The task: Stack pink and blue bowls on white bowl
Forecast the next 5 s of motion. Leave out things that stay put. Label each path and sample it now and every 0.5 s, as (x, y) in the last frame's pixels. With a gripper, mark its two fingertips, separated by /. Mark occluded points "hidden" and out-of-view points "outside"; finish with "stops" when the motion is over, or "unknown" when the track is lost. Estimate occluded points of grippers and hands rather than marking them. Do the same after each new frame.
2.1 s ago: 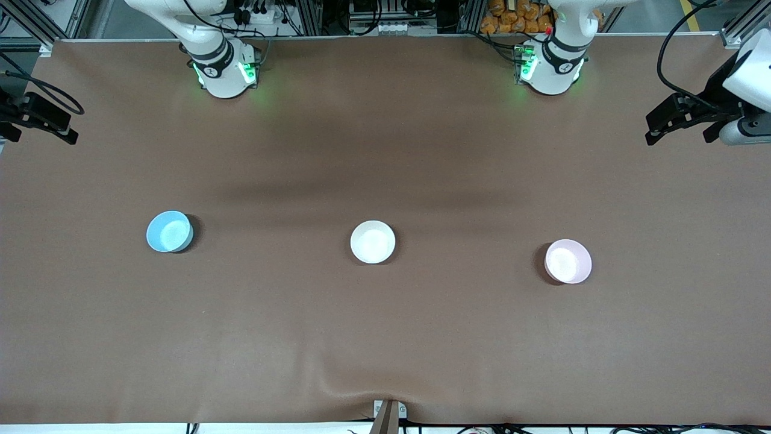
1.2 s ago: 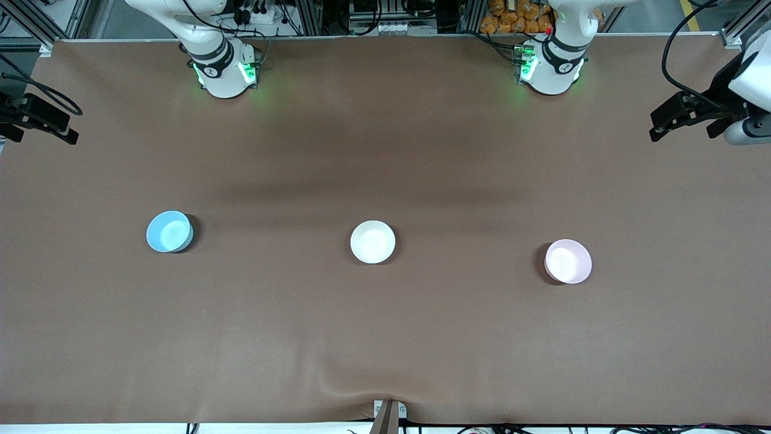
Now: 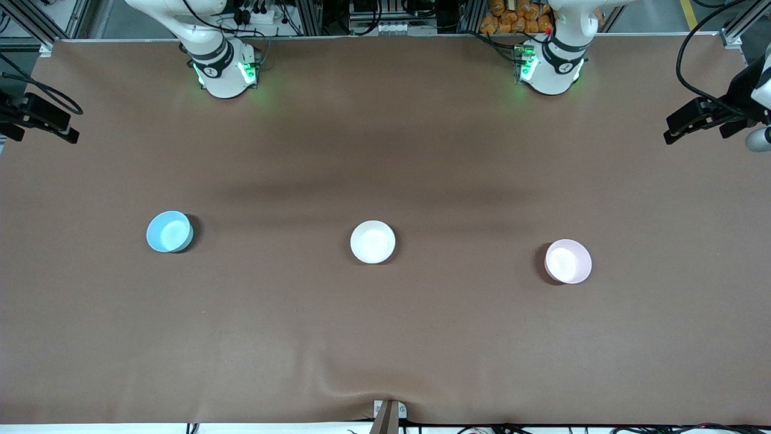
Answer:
robot's left gripper: (668, 140)/(719, 134) (665, 145)/(715, 140) (661, 152)/(711, 147) (656, 157)/(705, 152) (653, 161)/(702, 156) (643, 182)/(689, 178) (624, 203)/(666, 199) (612, 223)/(650, 218) (600, 241)/(635, 236) (591, 252)/(622, 246) (587, 259)/(611, 255)

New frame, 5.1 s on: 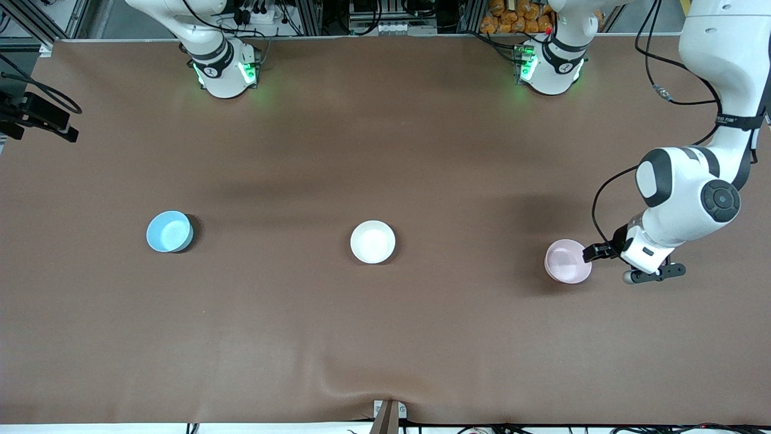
pink bowl: (567, 262) (567, 262) (567, 262) (570, 263) (577, 267) (591, 259) (557, 252) (500, 241) (419, 219) (385, 225) (379, 229)
robot's left gripper: (586, 260)/(610, 255) (582, 261)/(600, 258) (584, 260)/(598, 257) (584, 262)/(590, 260) (593, 265)/(594, 265) (609, 258)/(610, 257) (575, 251)/(576, 251) (517, 238)/(518, 237) (434, 213)/(436, 212) (404, 220)/(405, 220) (392, 223)/(393, 223)
robot's right gripper: (24, 135)/(74, 137) (24, 135)/(74, 137) (24, 135)/(74, 137) (24, 135)/(74, 137) (24, 135)/(74, 137) (24, 135)/(74, 137) (24, 135)/(74, 137) (24, 135)/(74, 137) (20, 135)/(70, 138) (20, 138)/(69, 142) (44, 166)/(89, 170)

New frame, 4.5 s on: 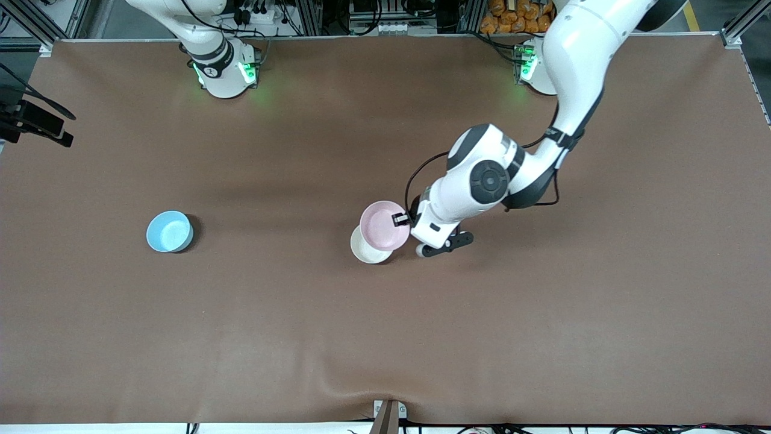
pink bowl: (384, 225) (379, 229) (373, 233) (371, 236) stops
blue bowl: (170, 231) (170, 231) (170, 231) (170, 231) (170, 231) (170, 230) (171, 229) (182, 229) (215, 231) (252, 234) (312, 233)
robot's left gripper: (403, 220)/(404, 220) (392, 223)/(393, 223) (388, 227)/(389, 227) (388, 230)/(389, 230) (383, 235)/(393, 232) (389, 250)/(420, 242) (474, 238)/(512, 224) (586, 193)/(631, 184) (643, 163)/(689, 150) (659, 166)/(702, 151) (666, 167)/(709, 150)
robot's right gripper: (20, 138)/(69, 142) (44, 166)/(89, 170) (41, 178)/(82, 185) (85, 226)/(118, 231) (115, 226)/(144, 228) (135, 225)/(157, 228) (149, 226)/(153, 226) (153, 222)/(154, 222) (168, 229)/(169, 229) (233, 227)/(234, 227) (300, 221)/(301, 221)

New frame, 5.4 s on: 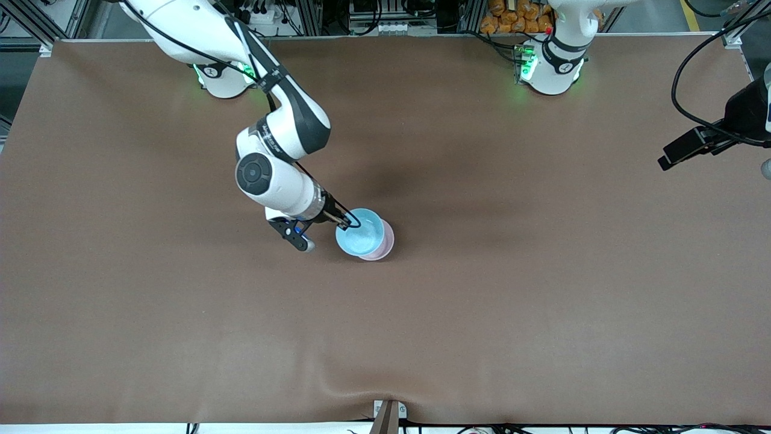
robot's left gripper: (663, 165)/(708, 151) (655, 147)/(705, 134) (656, 131)/(708, 124) (634, 126)/(686, 124) (653, 127)/(706, 129) stops
robot's right gripper: (343, 219)/(344, 220) (354, 222)/(354, 223) (354, 224)/(354, 224) (348, 221)/(358, 230) (321, 223)/(346, 246) (244, 243)/(275, 262) (136, 240)/(176, 245) (30, 186)/(80, 184) (39, 171)/(87, 170) (23, 165)/(74, 164) (36, 164)/(88, 161)

